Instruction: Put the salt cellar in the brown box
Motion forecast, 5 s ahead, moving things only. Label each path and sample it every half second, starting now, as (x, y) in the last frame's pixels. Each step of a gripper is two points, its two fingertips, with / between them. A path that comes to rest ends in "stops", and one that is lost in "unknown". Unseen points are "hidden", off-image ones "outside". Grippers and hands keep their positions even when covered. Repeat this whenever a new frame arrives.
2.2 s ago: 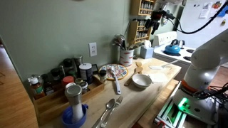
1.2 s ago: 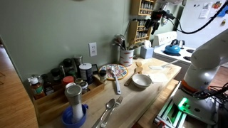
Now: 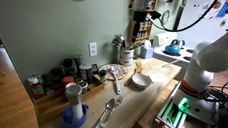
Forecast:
gripper: (134, 39)/(133, 42) (123, 44)/(127, 48) (121, 49)/(128, 54) (117, 51)/(126, 57) (99, 60)/(113, 69) (88, 74)/(101, 84) (86, 74)/(98, 85) (81, 74)/(91, 84) (77, 84)/(87, 95) (74, 88)/(83, 100) (69, 91)/(76, 101)

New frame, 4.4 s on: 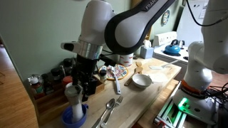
clear salt grinder with metal top: (76, 103) (75, 103) (74, 103) (77, 99) (88, 87) (98, 75) (104, 68) (103, 67) (99, 68) (94, 70) (93, 73)
gripper: (74, 88)/(84, 100) (69, 90)/(78, 101) (70, 94)/(76, 102) (65, 83)/(71, 92) (74, 59)/(76, 66) (95, 56)/(97, 62) (104, 58)/(105, 63) (103, 57)/(103, 62) (98, 60)/(97, 66) (94, 61)/(92, 66) (93, 63)/(91, 68)

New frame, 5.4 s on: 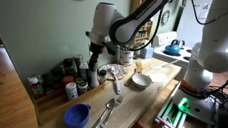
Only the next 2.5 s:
gripper: (93, 65)/(91, 70) (92, 66)/(90, 72) (93, 62)/(89, 70) (105, 58)/(101, 65) (122, 55)/(117, 61) unknown

